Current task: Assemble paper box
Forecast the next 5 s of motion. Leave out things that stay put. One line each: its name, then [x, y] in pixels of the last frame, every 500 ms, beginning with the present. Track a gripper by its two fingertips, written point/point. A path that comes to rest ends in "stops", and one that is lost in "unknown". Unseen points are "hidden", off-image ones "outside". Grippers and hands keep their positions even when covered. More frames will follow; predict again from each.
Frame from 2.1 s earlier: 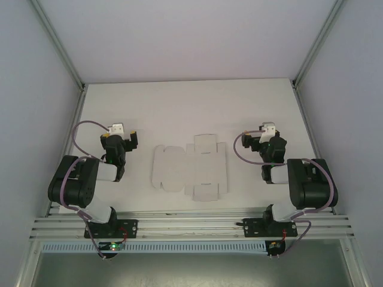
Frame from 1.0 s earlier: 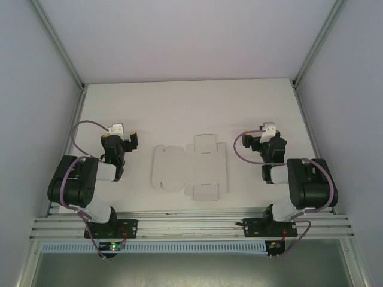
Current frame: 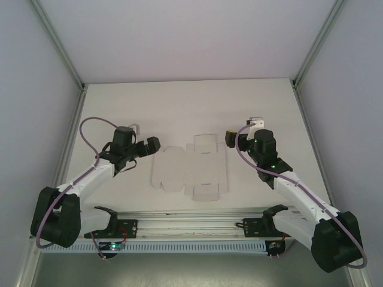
white cardboard box blank: [192, 168] [192, 168] [193, 168] [193, 167] [191, 156] [188, 144] [186, 139] [189, 145] [188, 153] [194, 160] [200, 167]
robot's left gripper: [141, 147]/[158, 141] [151, 160]/[165, 152] [158, 161]/[170, 153] [170, 158]/[173, 156] [168, 146]/[168, 145] [160, 140]/[160, 140] [158, 140]/[158, 140] [121, 151]/[139, 142] [129, 139]/[150, 134] [138, 132]/[159, 130] [172, 127]/[183, 134]
robot's right gripper: [230, 130]/[251, 129] [212, 144]/[229, 140] [201, 156]/[215, 154] [201, 157]/[215, 155] [216, 136]/[231, 133] [220, 141]/[226, 140] [220, 141]/[220, 141] [219, 144]/[219, 144] [214, 136]/[215, 136] [212, 139]/[212, 138] [211, 139]/[210, 139]

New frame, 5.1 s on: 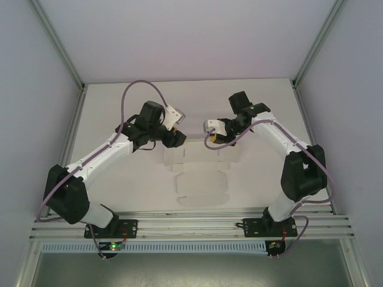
white cardboard box blank: [202, 169] [201, 169] [201, 167] [199, 165] [190, 154] [189, 151] [186, 147] [185, 149] stops
robot's left gripper: [177, 129]/[186, 136] [179, 130]/[187, 137] [182, 135]/[189, 141] [184, 135]/[185, 136] [184, 121]/[184, 121] [186, 121]/[188, 121] [164, 132]/[187, 130] [145, 144]/[159, 143] [155, 137]/[163, 138] [156, 136]/[163, 137] [162, 135]/[163, 136]
robot's right gripper: [211, 139]/[211, 139] [211, 139]/[211, 139] [211, 138]/[211, 138] [210, 136]/[210, 136] [205, 130]/[205, 130] [206, 131]/[206, 131] [204, 125]/[204, 125] [204, 127]/[204, 126] [205, 129]/[205, 129] [206, 130]/[206, 130] [208, 126]/[208, 126]

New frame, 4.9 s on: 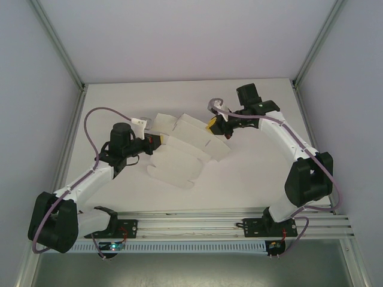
white cardboard box blank: [186, 150] [192, 154] [198, 157] [197, 158] [195, 158] [194, 157] [192, 150] [191, 150] [190, 153] stops
robot's left gripper: [162, 136]/[163, 136] [171, 138]/[171, 138] [185, 146]/[185, 146] [188, 144]/[190, 145] [172, 142]/[194, 149] [144, 142]/[167, 142] [121, 144]/[142, 135] [130, 142]/[150, 134] [133, 143]/[152, 135] [169, 157]/[174, 155] [176, 160]/[176, 160]
robot's right gripper: [207, 128]/[207, 128] [208, 126]/[208, 126] [206, 132]/[206, 132] [208, 132]/[208, 132] [204, 133]/[204, 132] [205, 134]/[205, 134] [201, 129]/[201, 128] [200, 130]/[200, 130] [196, 131]/[196, 131] [198, 129]/[198, 129] [197, 133]/[197, 132]

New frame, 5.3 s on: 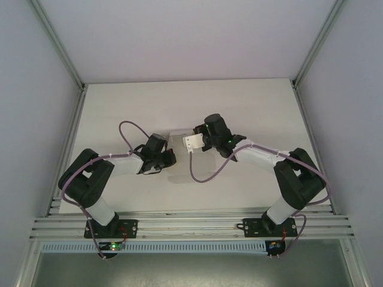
robot's left gripper: [176, 158]/[176, 158] [171, 157]/[171, 157] [160, 149]/[169, 147] [119, 139]/[137, 129] [136, 131]/[154, 124] [156, 134]/[170, 132] [167, 134]/[177, 135] [175, 134]/[183, 137] [177, 134]/[182, 136] [177, 132]/[183, 134] [171, 143]/[177, 146]

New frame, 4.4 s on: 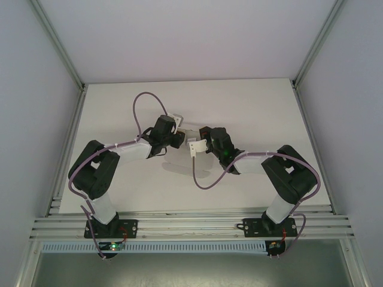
robot's left gripper: [177, 132]/[183, 134] [172, 142]/[178, 145] [172, 139]/[178, 142] [174, 136]/[179, 139] [170, 134]/[180, 138] [176, 135]/[183, 139] [177, 130]/[182, 132] [177, 130]/[178, 130] [176, 130]/[177, 130] [176, 131]/[177, 131] [175, 134]/[176, 134]

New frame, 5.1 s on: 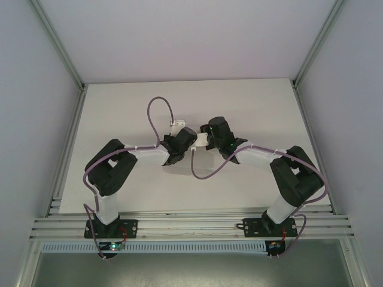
white cardboard box blank: [191, 146] [187, 153] [185, 155] [185, 155] [183, 158] [184, 157] [185, 157] [183, 158] [184, 157] stops
robot's left gripper: [175, 134]/[176, 134] [171, 135]/[172, 135] [166, 138]/[167, 138] [165, 137]/[166, 137] [163, 139]/[164, 139] [167, 138]/[168, 138] [169, 139]/[170, 139] [166, 139]/[167, 139] [168, 138]/[169, 138] [170, 137]/[171, 137] [166, 137]/[167, 137]
robot's right gripper: [201, 129]/[201, 128] [203, 135]/[208, 114] [214, 124]/[234, 106] [210, 129]/[229, 118] [207, 136]/[223, 121] [211, 140]/[227, 126] [220, 134]/[226, 129] [214, 133]/[228, 119] [200, 143]/[213, 130] [200, 135]/[218, 126] [221, 147]/[241, 141]

